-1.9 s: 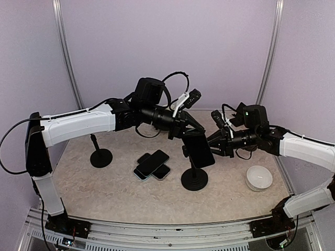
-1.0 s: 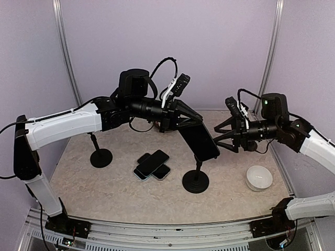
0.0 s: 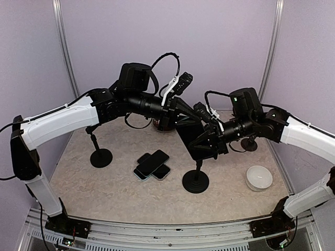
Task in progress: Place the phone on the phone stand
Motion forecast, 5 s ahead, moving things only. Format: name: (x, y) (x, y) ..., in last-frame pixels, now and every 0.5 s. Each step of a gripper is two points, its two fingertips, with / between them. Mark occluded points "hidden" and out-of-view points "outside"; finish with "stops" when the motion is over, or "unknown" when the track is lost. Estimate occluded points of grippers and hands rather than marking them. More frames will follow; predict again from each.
black phone with blue edge: (196, 141) (199, 136) (205, 123) (205, 116) (201, 113) (199, 120) (199, 128) (199, 133) (199, 132) (204, 129) (218, 122)
left gripper: (200, 121)/(201, 118) (193, 120)/(194, 110) (184, 122)/(186, 103) (190, 132)/(193, 117) (194, 131)/(195, 125) (197, 138)/(197, 135) (197, 146)/(197, 143) (197, 151)/(197, 148) (197, 150)/(198, 147) (196, 151)/(196, 145) (194, 157)/(191, 140)
right gripper: (189, 146)/(193, 141) (191, 142)/(194, 138) (195, 132)/(198, 129) (193, 123)/(196, 120) (187, 119)/(190, 117) (187, 119)/(195, 111) (189, 120)/(194, 109) (189, 121)/(190, 109) (191, 116)/(192, 108) (196, 111)/(198, 106) (212, 104)/(213, 98)

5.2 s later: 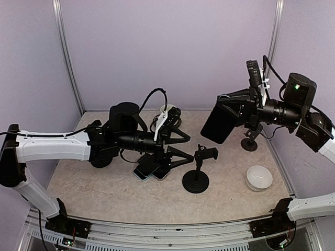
black phone with blue edge: (222, 120) (227, 125) (229, 128) (223, 135) (210, 149) (201, 161) (202, 164) (203, 165) (199, 170) (198, 172) (197, 170)
black phone stand with round base: (198, 171) (198, 171) (198, 171) (198, 171) (198, 172) (197, 180) (193, 183) (193, 187) (194, 191) (192, 189) (190, 187)
left gripper: (194, 159)/(190, 138) (199, 162)/(194, 147) (201, 163)/(196, 153) (201, 160)/(199, 154) (200, 161)/(199, 155) (196, 169)/(195, 163) (193, 171)/(193, 166) (193, 173)/(193, 167) (192, 175)/(192, 169) (191, 174)/(192, 168) (189, 172)/(190, 166)
right gripper: (217, 101)/(218, 96) (222, 107)/(223, 101) (224, 110)/(225, 105) (216, 119)/(217, 114) (199, 136)/(200, 130) (189, 148)/(190, 143) (190, 151)/(190, 146) (192, 153)/(192, 148) (190, 159)/(189, 154) stops

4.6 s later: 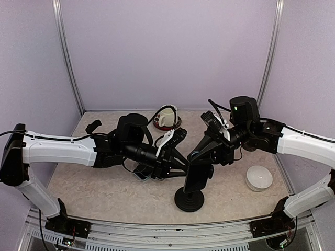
black phone with blue edge: (198, 172) (196, 170) (194, 166) (192, 167) (189, 168) (186, 168) (187, 165) stops
black phone stand with round base: (192, 189) (189, 186) (186, 183) (182, 184) (178, 185) (176, 186) (177, 185) (177, 185) stops
left gripper: (191, 174)/(192, 168) (189, 171)/(190, 165) (187, 167)/(189, 161) (185, 168)/(187, 161) (182, 169)/(184, 163) (178, 169)/(179, 164) (177, 168)/(177, 164) stops
right gripper: (189, 162)/(188, 157) (189, 160)/(187, 155) (188, 157)/(187, 152) (187, 158)/(186, 153) (184, 159)/(183, 154) (181, 158)/(180, 154) (180, 156)/(179, 152) (180, 155)/(179, 151) stops

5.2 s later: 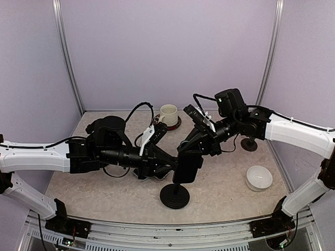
black phone with blue edge: (187, 163) (190, 161) (192, 160) (196, 157) (200, 155) (205, 159) (205, 159) (205, 159) (206, 160) (206, 161) (196, 147)
black phone stand with round base: (180, 183) (185, 181) (190, 178) (195, 175) (200, 172) (202, 173) (202, 173) (202, 173) (202, 173) (201, 175) (192, 164)
left gripper: (177, 166)/(177, 161) (178, 164)/(176, 152) (179, 162)/(175, 142) (177, 162)/(172, 141) (175, 162)/(169, 139) (178, 163)/(171, 141) (188, 163)/(181, 142) (198, 161)/(193, 145) (203, 154)/(201, 144) (204, 150)/(202, 144) (193, 135)/(190, 131)
right gripper: (178, 153)/(177, 149) (180, 151)/(180, 147) (181, 149)/(182, 145) (185, 145)/(186, 141) (189, 142)/(190, 137) (194, 142)/(195, 133) (205, 139)/(207, 126) (216, 145)/(219, 132) (220, 148)/(224, 135) stops

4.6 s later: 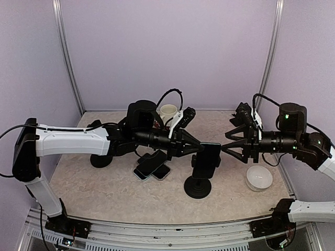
black phone with blue edge: (206, 161) (192, 141) (176, 124) (162, 112) (147, 103) (141, 98) stops
black phone stand with round base: (200, 175) (189, 159) (173, 143) (160, 131) (148, 122) (143, 116) (142, 113) stops
left gripper: (204, 149)/(202, 145) (188, 129)/(186, 125) (171, 111)/(169, 108) (156, 100)/(154, 97) (142, 92)/(140, 89) (135, 88)/(134, 86) (136, 88)/(135, 85) (136, 88)/(134, 86) (136, 87)/(133, 84) (135, 76)/(130, 72) (135, 66)/(121, 62)
right gripper: (221, 148)/(225, 135) (220, 149)/(225, 135) (219, 151)/(225, 133) (218, 151)/(224, 132) (216, 152)/(223, 131) stops

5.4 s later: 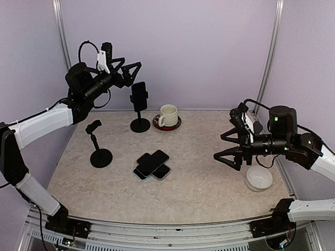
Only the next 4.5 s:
left gripper: (141, 64)/(125, 59) (151, 93)/(134, 87) (157, 117)/(141, 111) (160, 135)/(145, 134) (159, 153)/(147, 150) (160, 161)/(147, 156) (163, 166)/(146, 158) (163, 166)/(146, 159) (160, 164)/(147, 159) (160, 165)/(148, 159)
right gripper: (214, 156)/(220, 136) (212, 156)/(218, 136) (211, 157)/(217, 137) (210, 157)/(216, 138) (209, 158)/(214, 139) (208, 157)/(214, 139) (207, 158)/(213, 139) stops

